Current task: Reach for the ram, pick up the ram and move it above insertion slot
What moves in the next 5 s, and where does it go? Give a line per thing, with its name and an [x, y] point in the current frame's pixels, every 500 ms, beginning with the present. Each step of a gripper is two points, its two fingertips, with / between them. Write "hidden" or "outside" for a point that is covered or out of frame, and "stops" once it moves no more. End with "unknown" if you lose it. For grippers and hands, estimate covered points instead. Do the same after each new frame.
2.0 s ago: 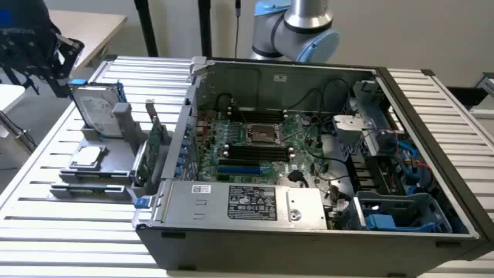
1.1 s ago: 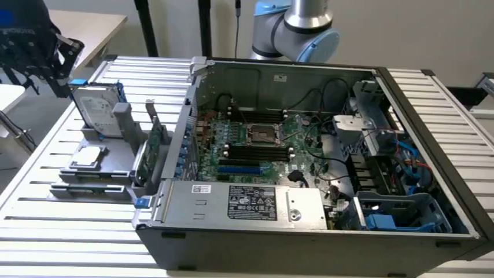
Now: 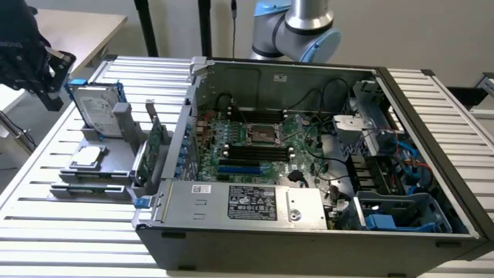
gripper: [59, 107]/[58, 107] [54, 120]/[53, 120] [50, 134]/[50, 134] [51, 137]/[51, 137] [51, 137]/[51, 137] stops

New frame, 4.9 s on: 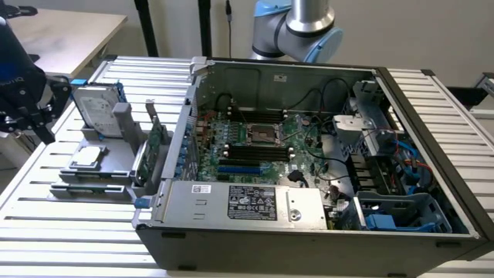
gripper: [51, 141]/[50, 141] [51, 141]/[50, 142] [51, 142]/[50, 142] [51, 143]/[50, 143] [51, 144]/[50, 144] [51, 145]/[50, 145] [51, 146]/[51, 146] [51, 147]/[51, 147] [52, 148]/[51, 149] [53, 150]/[53, 150] [55, 151]/[55, 151]

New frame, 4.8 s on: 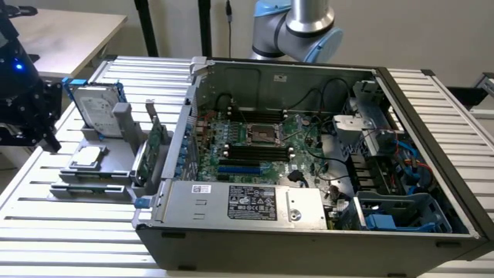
gripper: [54, 151]/[54, 151] [57, 151]/[56, 152] [61, 151]/[61, 151] [65, 152]/[65, 152] [67, 151]/[67, 152] [72, 147]/[64, 158] [75, 147]/[66, 162] [77, 150]/[69, 165] [79, 153]/[72, 168] [81, 157]/[75, 171] [83, 160]/[77, 174]

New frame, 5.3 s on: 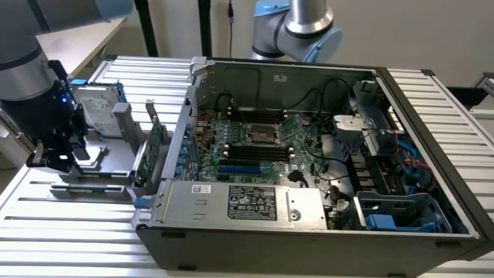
gripper: [85, 162]/[78, 176] [87, 165]/[80, 179] [89, 168]/[83, 182] [91, 170]/[84, 185] [91, 173]/[85, 187] [93, 177]/[86, 191] [94, 181]/[88, 196] [95, 184]/[89, 199] [97, 186]/[91, 201] stops

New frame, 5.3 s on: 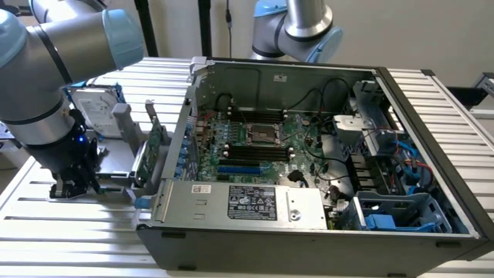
green RAM stick: [89, 192] [89, 192] [89, 192] [89, 191] [89, 191] [88, 188] [86, 183] [83, 176] [81, 169] [82, 162] [87, 153]
gripper: [94, 191]/[93, 195] [94, 192]/[93, 194] [94, 192]/[94, 193] [94, 192]/[94, 193] [95, 191]/[94, 192] [93, 188]/[93, 190] [91, 184]/[90, 185] [88, 178]/[87, 179] [85, 171]/[84, 172] [86, 163]/[85, 164] [90, 154]/[89, 156]

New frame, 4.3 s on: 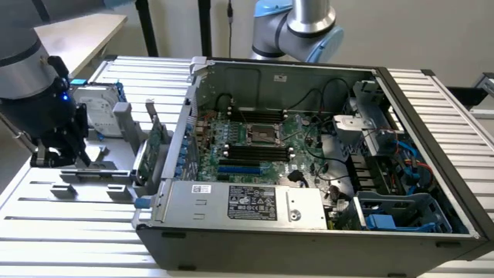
green RAM stick: [79, 165] [85, 156] [90, 148] [95, 139] [103, 132] [115, 127] [126, 123] [138, 118] [155, 118] [171, 117] [188, 116]
gripper: [85, 166]/[84, 167] [88, 158]/[87, 159] [94, 149]/[93, 150] [102, 139]/[101, 141] [110, 129]/[109, 131] [120, 120]/[119, 121] [135, 118]/[135, 119] [152, 117]/[151, 119] [167, 117]/[167, 118] [183, 116]/[183, 118] [199, 116]/[199, 117]

